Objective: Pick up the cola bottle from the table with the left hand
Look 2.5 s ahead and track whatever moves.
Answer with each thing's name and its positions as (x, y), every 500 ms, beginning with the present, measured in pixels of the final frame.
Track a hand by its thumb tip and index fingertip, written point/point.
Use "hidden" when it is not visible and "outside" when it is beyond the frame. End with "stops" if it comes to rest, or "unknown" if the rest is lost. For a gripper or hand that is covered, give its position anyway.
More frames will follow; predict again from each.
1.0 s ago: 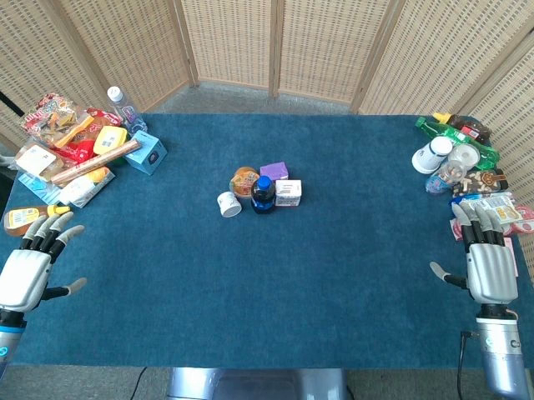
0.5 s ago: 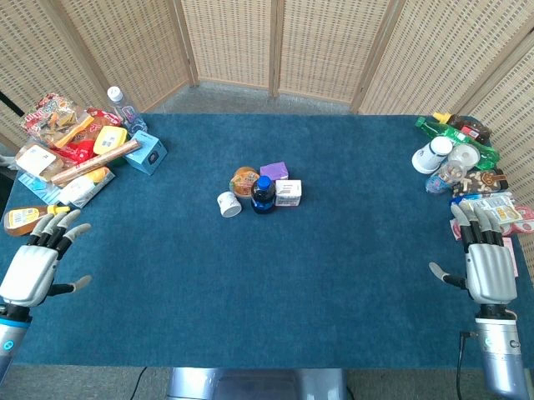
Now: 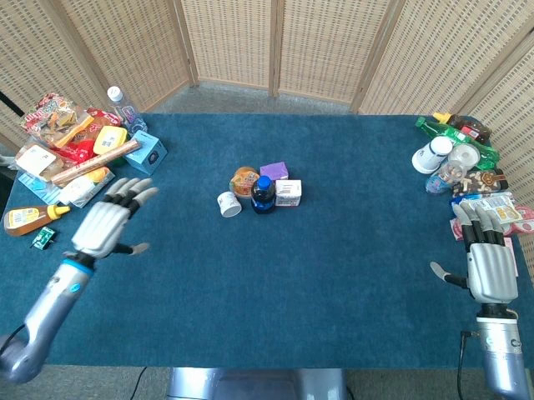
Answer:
cola bottle with blue cap: (264, 196) (264, 196) (264, 196) (264, 195) (258, 194) (258, 185)
orange snack cup: (244, 182) (244, 182) (244, 182) hidden hidden (224, 164)
left robot hand: (149, 245)/(157, 190) (219, 231)/(228, 174) (247, 219)/(252, 162) (268, 217)/(273, 165) (266, 210)/(266, 174) (266, 201)/(264, 163)

